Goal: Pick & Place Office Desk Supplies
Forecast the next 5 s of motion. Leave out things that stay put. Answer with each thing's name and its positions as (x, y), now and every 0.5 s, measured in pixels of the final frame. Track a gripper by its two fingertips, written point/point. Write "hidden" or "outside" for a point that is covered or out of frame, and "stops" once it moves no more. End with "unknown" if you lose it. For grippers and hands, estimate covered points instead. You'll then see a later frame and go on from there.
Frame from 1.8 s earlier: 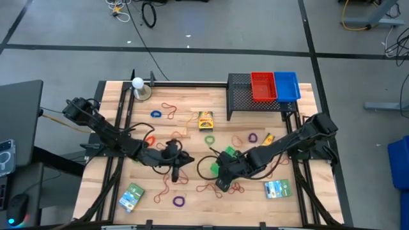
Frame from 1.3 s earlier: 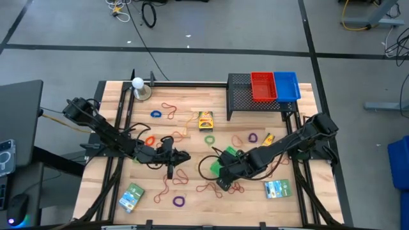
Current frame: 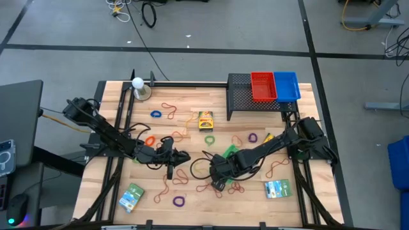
green plastic basket: (229, 162) (225, 149) (221, 136) (220, 121) (225, 102) (229, 83) (234, 76) (239, 77) (243, 79) (241, 79) (239, 82)
robot's right gripper: (218, 175)/(220, 172) (221, 175)/(221, 175) (218, 161)/(218, 161) (221, 132)/(221, 132) (226, 101)/(226, 100) (228, 96)/(228, 95) (233, 87)/(233, 87) (240, 87)/(240, 87) (246, 93)/(246, 92) (238, 93)/(238, 92) (237, 94)/(237, 94)

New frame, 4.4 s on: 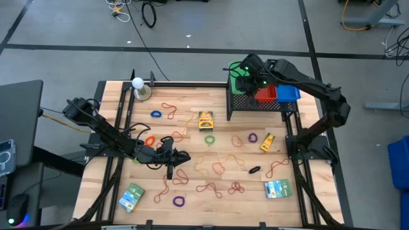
robot's right gripper: (240, 92)/(240, 92) (237, 94)/(237, 94) (239, 98)/(239, 98) (237, 98)/(237, 97) (238, 98)/(238, 97) (238, 97)/(238, 96) (239, 100)/(238, 94) (239, 99)/(239, 92) (244, 94)/(244, 87) (241, 105)/(241, 105) (230, 121)/(230, 121)

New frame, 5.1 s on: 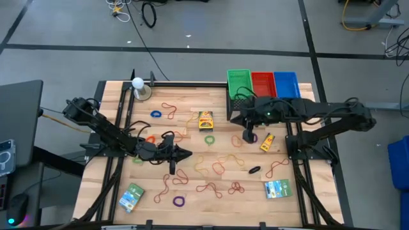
robot's left gripper: (192, 153)/(193, 154) (193, 152)/(193, 152) (195, 146)/(195, 146) (211, 140)/(211, 140) (207, 137)/(207, 137) (205, 134)/(205, 134) (204, 134)/(205, 134) (205, 134)/(205, 134) (205, 134)/(205, 134) (203, 131)/(203, 132) (202, 142)/(202, 142)
robot's right gripper: (231, 120)/(231, 119) (234, 114)/(234, 113) (233, 114)/(233, 114) (231, 127)/(231, 127) (249, 97)/(249, 97) (244, 92)/(244, 92) (245, 97)/(245, 97) (244, 83)/(244, 83) (250, 80)/(250, 79) (249, 79)/(249, 79) (234, 104)/(234, 104)

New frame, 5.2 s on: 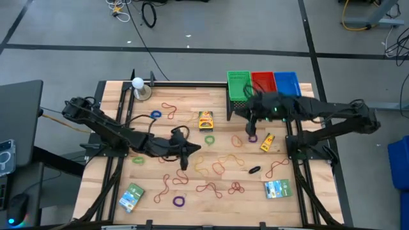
robot's left gripper: (200, 148)/(200, 148) (200, 150)/(200, 150) (191, 154)/(191, 156) (191, 161)/(192, 162) (188, 169)/(188, 171) (184, 178)/(185, 182) (186, 183)/(186, 188) (188, 189)/(189, 194) (191, 192)/(191, 193) (190, 188)/(190, 188) (187, 185)/(187, 185)
robot's right gripper: (235, 115)/(235, 115) (237, 143)/(237, 142) (237, 160)/(237, 159) (237, 158)/(237, 158) (237, 154)/(237, 154) (235, 153)/(235, 152) stops

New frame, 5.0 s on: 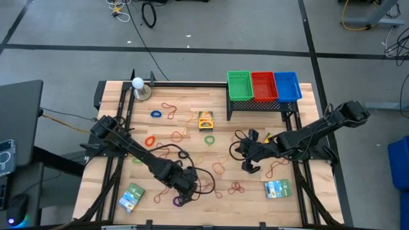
red rubber band: hidden hidden hidden hidden hidden (201, 162) (202, 163) (211, 157) (222, 147) hidden hidden
robot's left gripper: (187, 185)/(187, 185) (186, 180)/(187, 185) (188, 180)/(188, 180) (194, 168)/(194, 168) (199, 163)/(199, 163) (203, 163)/(203, 163) (204, 164)/(204, 164) (196, 152)/(197, 156) (200, 145)/(200, 146) (194, 141)/(194, 141) (194, 141)/(194, 141)
robot's right gripper: (235, 151)/(235, 150) (235, 150)/(235, 150) (235, 150)/(235, 150) (234, 151)/(234, 151) (222, 158)/(223, 150) (205, 163)/(206, 154) (204, 162)/(204, 159) (210, 155)/(210, 154) (238, 121)/(238, 120) (270, 82)/(271, 82) (269, 79)/(270, 79)

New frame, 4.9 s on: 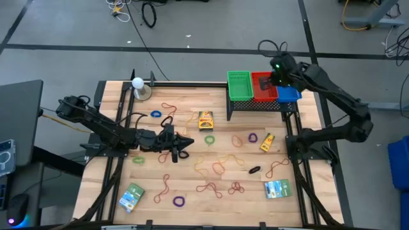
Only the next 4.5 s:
robot's left gripper: (194, 141)/(194, 141) (194, 141)/(194, 141) (194, 141)/(194, 141) (194, 141)/(194, 141) (195, 144)/(195, 144) (193, 154)/(193, 154) (193, 146)/(193, 146) stops
robot's right gripper: (271, 77)/(271, 77) (265, 82)/(265, 82) (262, 84)/(269, 83) (264, 81)/(271, 79) (248, 113)/(249, 112) (246, 141)/(246, 140) (252, 138)/(257, 137) (254, 137)/(260, 136) (253, 138)/(258, 137) (253, 139)/(254, 139)

